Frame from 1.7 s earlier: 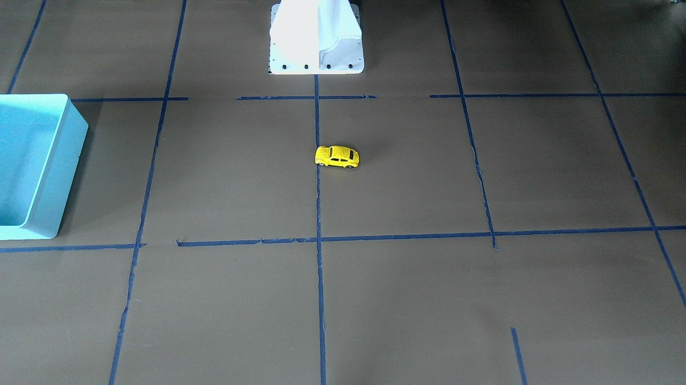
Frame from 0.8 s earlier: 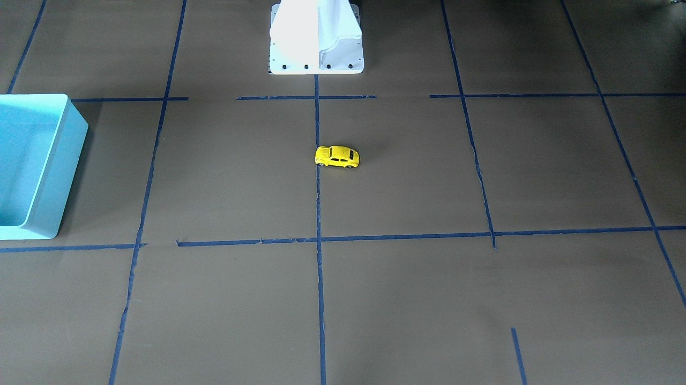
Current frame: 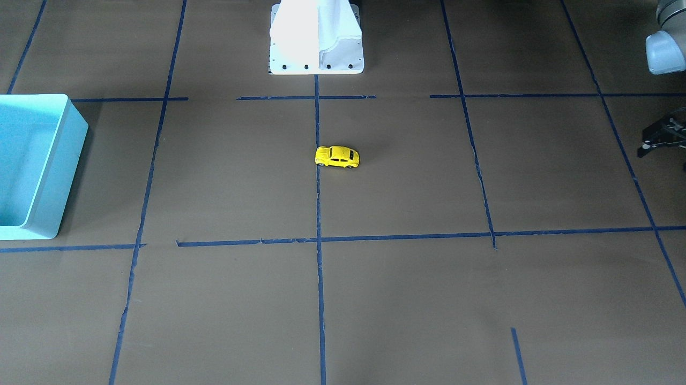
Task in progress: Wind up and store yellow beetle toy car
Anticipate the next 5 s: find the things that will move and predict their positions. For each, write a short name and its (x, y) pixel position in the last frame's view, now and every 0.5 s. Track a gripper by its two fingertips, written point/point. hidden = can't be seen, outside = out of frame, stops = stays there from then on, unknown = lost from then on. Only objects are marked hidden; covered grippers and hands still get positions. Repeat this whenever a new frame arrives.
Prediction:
yellow beetle toy car: (337, 157) (337, 157) (337, 157) (337, 157) (337, 157) (337, 157) (337, 157) (337, 157) (336, 161) (334, 167) (325, 178)
robot's left gripper: (684, 168)/(641, 155) (575, 190)/(541, 164) (432, 177)/(412, 143) (337, 151)/(325, 113) (312, 142)/(308, 105) (312, 150)/(318, 118) (315, 165)/(322, 134) (316, 170)/(323, 141) (321, 168)/(326, 147) (321, 171)/(324, 155) (303, 189)/(307, 172)

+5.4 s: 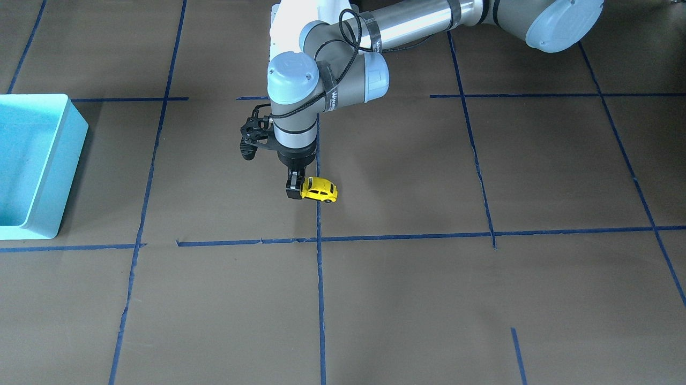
yellow beetle toy car: (315, 189) (314, 188) (314, 186) (313, 186) (315, 188) (317, 190) (320, 191) (322, 191) (332, 189) (342, 187) (352, 184)
robot's left gripper: (297, 198)/(300, 180) (296, 198)/(298, 180) (295, 192)/(297, 174) (297, 196)/(299, 178) (299, 198)/(301, 180) (298, 199)/(299, 180) (301, 200)/(301, 182) (306, 202)/(306, 184) (315, 201)/(315, 183) (325, 198)/(324, 180) (336, 196)/(336, 178)

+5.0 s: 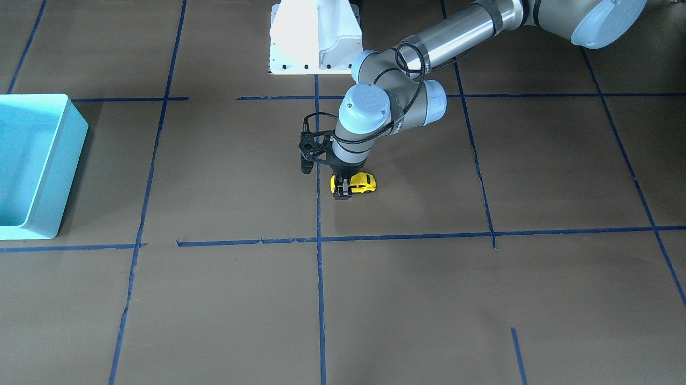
yellow beetle toy car: (353, 184) (361, 182) (369, 181) (271, 181) (171, 181) (102, 181) stops
robot's left gripper: (337, 196)/(337, 178) (348, 193)/(348, 176) (352, 192)/(352, 175) (352, 197)/(354, 167) (353, 198)/(354, 166) (357, 200)/(357, 168) (375, 210)/(372, 177) (422, 210)/(415, 176) (512, 186)/(494, 154) (609, 156)/(578, 128) outside/(670, 110)
robot's right gripper: outside outside outside outside outside outside outside outside outside (9, 138)/outside (60, 141)/(26, 173)

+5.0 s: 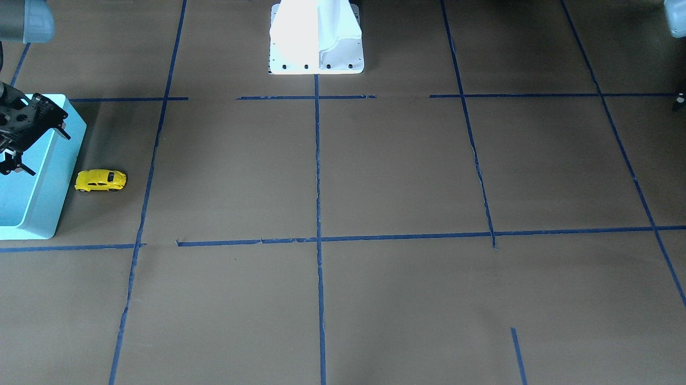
yellow beetle toy car: (101, 181) (101, 181) (101, 181) (101, 181) (101, 181) (101, 181) (62, 150) (26, 131) (2, 141) (8, 160) (15, 171)
robot's left gripper: outside/(675, 109) outside stops
robot's right gripper: (62, 141)/(28, 174) (86, 139)/(64, 173) (90, 150)/(75, 183) (96, 161)/(85, 193) (99, 168)/(88, 200) (99, 177)/(93, 193) (79, 152)/(71, 168) (12, 125)/(2, 140) outside outside (13, 172)/(5, 187)

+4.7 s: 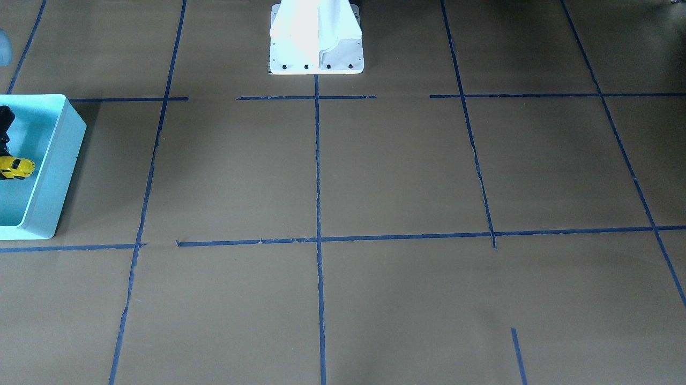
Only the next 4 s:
robot's right gripper: (5, 166)/outside (15, 172)/(7, 187) (18, 170)/(9, 187) (20, 151)/(4, 184) outside outside outside outside outside

